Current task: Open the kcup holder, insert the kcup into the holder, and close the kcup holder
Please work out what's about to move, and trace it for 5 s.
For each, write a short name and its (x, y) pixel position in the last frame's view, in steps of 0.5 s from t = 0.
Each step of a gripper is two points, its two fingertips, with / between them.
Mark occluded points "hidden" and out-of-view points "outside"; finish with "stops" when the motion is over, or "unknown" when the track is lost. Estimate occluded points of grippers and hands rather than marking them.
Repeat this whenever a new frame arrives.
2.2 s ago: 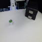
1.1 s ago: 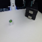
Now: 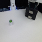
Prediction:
black K-cup holder drawer with silver handle: (32, 11) (32, 11) (32, 11) (32, 11) (32, 11) (32, 12) (31, 13) (31, 14) (31, 15) (30, 16) (30, 16)
robot gripper with teal finger pads: (29, 7)/(35, 9) (29, 10)/(34, 11) (28, 12)/(33, 13) (28, 13)/(33, 14) (29, 13)/(33, 14) (29, 14)/(33, 15) (28, 15)/(32, 17) (27, 17)/(32, 19) (27, 20)/(32, 22) (26, 21)/(31, 24) (25, 21)/(31, 24)

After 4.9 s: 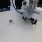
robot gripper with teal finger pads: (25, 21)/(31, 24) (24, 20)/(31, 24) (21, 18)/(27, 23) (20, 16)/(23, 22) (17, 16)/(18, 22) (14, 17)/(14, 23) (12, 18)/(11, 24) (10, 19)/(9, 25) (10, 19)/(9, 26) (11, 19)/(10, 26) (11, 19)/(11, 26)

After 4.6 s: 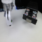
white K-cup with green lid: (11, 23) hidden hidden hidden hidden hidden hidden (13, 15) (15, 11) (19, 8) (22, 6)
robot gripper with teal finger pads: (11, 19)/(10, 26) (11, 19)/(11, 26) (11, 19)/(11, 25) (12, 19)/(12, 25) (11, 21)/(12, 27) (11, 21)/(11, 26) (11, 21)/(11, 24) (13, 17)/(13, 19) (16, 11)/(17, 14) (19, 7)/(21, 9) (22, 5)/(24, 7)

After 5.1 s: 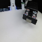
white K-cup with green lid: (23, 6) (25, 8) (27, 10) (28, 10) (28, 11) (28, 11) (28, 11) (28, 11) (31, 10) (34, 9) (33, 11)
robot gripper with teal finger pads: (22, 5)/(25, 7) (24, 6)/(27, 7) (25, 6)/(30, 8) (26, 7)/(30, 9) (28, 8)/(31, 10) (28, 9)/(30, 10) (29, 9)/(29, 9) (29, 9)/(30, 9) (32, 8)/(32, 8) (35, 6)/(35, 6) (34, 8)/(35, 8)

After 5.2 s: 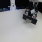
white K-cup with green lid: (33, 11) (32, 12) (31, 12) (31, 12) (31, 12) (31, 12) (31, 12) (31, 13) (31, 14) stops
robot gripper with teal finger pads: (34, 9)/(35, 9) (33, 9)/(34, 10) (32, 9)/(35, 10) (31, 9)/(36, 10) (30, 8)/(36, 10) (28, 8)/(35, 10) (27, 8)/(33, 10) (26, 8)/(32, 10) (26, 8)/(31, 10) (27, 6)/(32, 9) (28, 7)/(31, 8)

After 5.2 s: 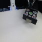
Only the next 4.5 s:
black K-cup holder drawer with silver handle: (30, 16) (30, 16) (30, 16) (30, 16) (30, 16) (30, 16) (30, 16) (30, 16) (30, 15) (31, 14)
robot gripper with teal finger pads: (29, 7)/(31, 7) (29, 8)/(30, 8) (28, 9)/(30, 9) (27, 9)/(31, 10) (25, 10)/(33, 12) (25, 12)/(32, 15) (25, 16)/(32, 19) (25, 19)/(32, 21) (26, 19)/(32, 21) (27, 18)/(33, 19)

